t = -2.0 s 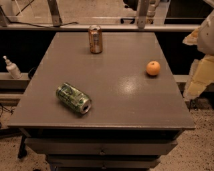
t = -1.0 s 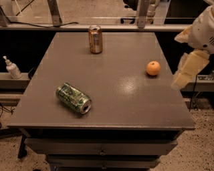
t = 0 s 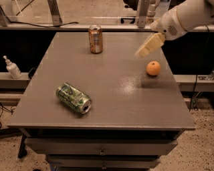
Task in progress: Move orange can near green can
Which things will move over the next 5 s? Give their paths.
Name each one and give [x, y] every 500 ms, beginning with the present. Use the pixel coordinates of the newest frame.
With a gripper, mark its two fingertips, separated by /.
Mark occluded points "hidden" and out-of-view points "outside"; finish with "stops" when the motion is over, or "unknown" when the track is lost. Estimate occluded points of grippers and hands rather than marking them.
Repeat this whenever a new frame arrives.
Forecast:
orange can: [96, 39] [96, 39] [96, 39] [96, 39] [96, 39] [96, 39] [92, 40] [93, 39] [98, 36] [110, 39] [125, 47]
robot gripper: [136, 55]/[150, 26] [122, 53]/[137, 29] [110, 51]/[125, 32] [101, 50]/[116, 31] [91, 48]/[107, 28] [85, 49]/[101, 29] [83, 45]/[92, 32] [87, 42]/[92, 33] [93, 39]/[97, 30] [105, 43]/[110, 33] [121, 51]/[124, 39]

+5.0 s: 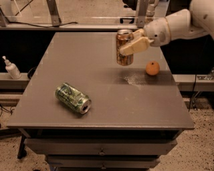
orange can: [125, 47] [132, 58] [131, 69] [119, 76] [111, 86] [106, 95] [101, 100] [101, 100] [100, 98] stops
robot gripper: [121, 51]/[124, 39] [129, 64]/[131, 49] [127, 76]/[130, 59] [114, 84]/[118, 66] [106, 95]/[110, 76] [101, 104]/[105, 84] [97, 109]/[101, 88] [96, 110]/[100, 89] [96, 110]/[100, 89] [110, 109]/[113, 80] [124, 108]/[125, 71]

